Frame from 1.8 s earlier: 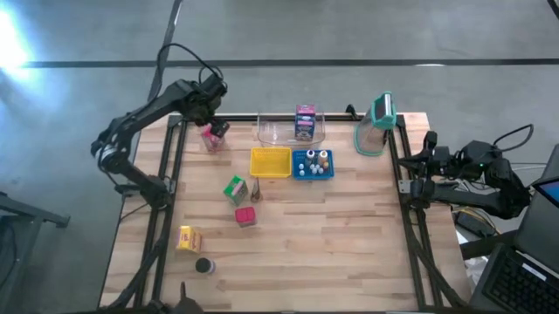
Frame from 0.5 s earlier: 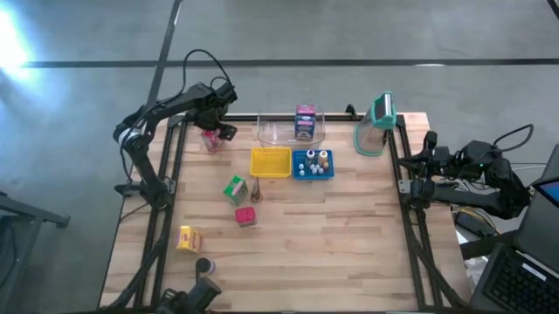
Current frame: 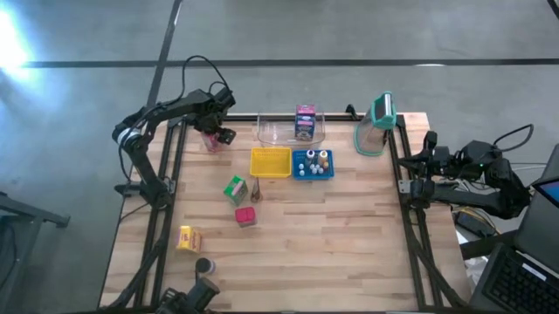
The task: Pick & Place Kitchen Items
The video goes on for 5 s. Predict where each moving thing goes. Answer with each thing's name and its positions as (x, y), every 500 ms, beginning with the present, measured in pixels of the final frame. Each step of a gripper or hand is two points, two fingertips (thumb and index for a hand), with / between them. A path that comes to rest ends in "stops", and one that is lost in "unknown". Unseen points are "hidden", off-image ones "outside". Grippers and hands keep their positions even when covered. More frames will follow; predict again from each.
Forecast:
pink carton: (212, 139) (212, 139) (210, 137) (214, 123) (244, 94) (264, 101) (275, 111) (279, 116) stops
human hand: outside outside outside outside outside outside (252, 290)/(245, 277) (256, 287)/(250, 275) (262, 283)/(255, 273) stops
robot's left gripper: (207, 132)/(220, 139) (208, 133)/(218, 138) (208, 134)/(216, 139) (211, 124)/(219, 129) (243, 90)/(249, 95) (264, 95)/(268, 103) (274, 104)/(276, 113) (274, 111)/(275, 120) (277, 115)/(278, 124) (277, 113)/(278, 123) (279, 104)/(280, 117)

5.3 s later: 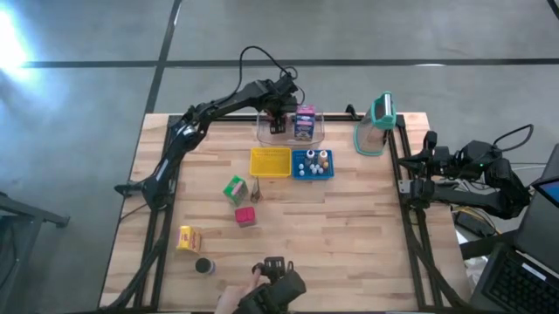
human hand: (266, 282)/(258, 270) (266, 282)/(257, 269) (265, 282)/(256, 268) (264, 283)/(255, 268) (261, 284)/(252, 268) (260, 284)/(252, 267) (238, 303)/(228, 289) outside outside outside outside
robot's left gripper: (279, 106)/(280, 119) (279, 108)/(280, 121) (278, 108)/(279, 120) (278, 101)/(279, 115) (275, 106)/(276, 119) (274, 104)/(275, 120) (266, 95)/(269, 113) (231, 112)/(242, 128) (211, 145)/(226, 158) (219, 165)/(234, 177) (226, 174)/(242, 183)

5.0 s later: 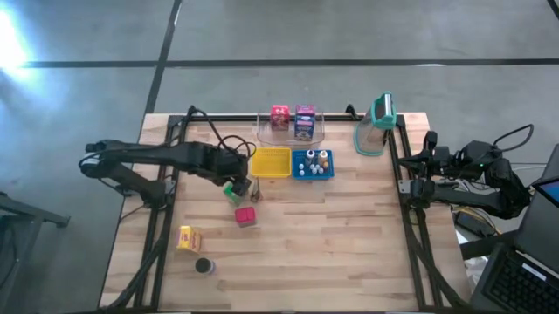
robot's left gripper: (226, 174)/(242, 183) (227, 178)/(243, 187) (230, 182)/(245, 192) (231, 183)/(244, 195) (231, 183)/(245, 194) (231, 184)/(242, 193) stops

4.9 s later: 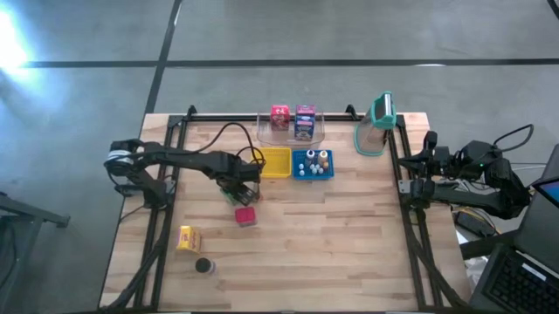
green carton: (236, 190) (231, 179) (257, 147) (279, 122) (279, 124) (280, 128) stops
robot's left gripper: (233, 186)/(240, 192) (228, 174)/(235, 181) (252, 119)/(258, 128) (278, 113)/(279, 122) (278, 118)/(278, 127) (279, 124)/(279, 133) (281, 124)/(280, 134) (278, 120)/(277, 133) (279, 115)/(278, 130) (277, 113)/(276, 129) (276, 105)/(277, 122)

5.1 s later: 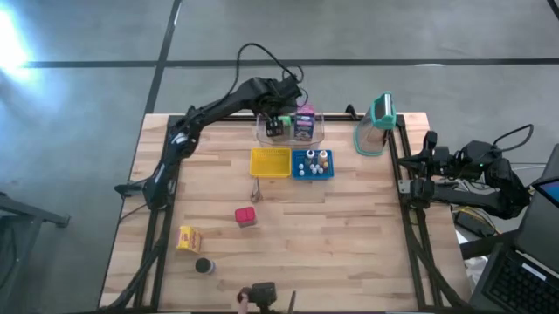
robot's left gripper: (273, 103)/(275, 120) (256, 107)/(267, 123) (224, 156)/(239, 168) (206, 196)/(224, 204) (192, 219)/(212, 224) (180, 233)/(201, 234) (175, 234)/(196, 236) stops

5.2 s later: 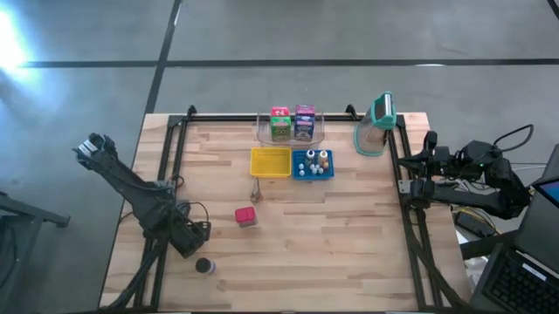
yellow box: hidden hidden hidden hidden hidden hidden (216, 180) (216, 164) (239, 139) (268, 126) (283, 128)
robot's left gripper: (178, 236)/(196, 236) (184, 239)/(201, 239) (183, 238)/(200, 239) (182, 239)/(199, 241) (186, 239)/(197, 240) (192, 236)/(203, 238) (213, 198)/(221, 200) (213, 160)/(222, 164) (239, 139)/(248, 146) (262, 119)/(268, 128) (284, 119)/(286, 129)

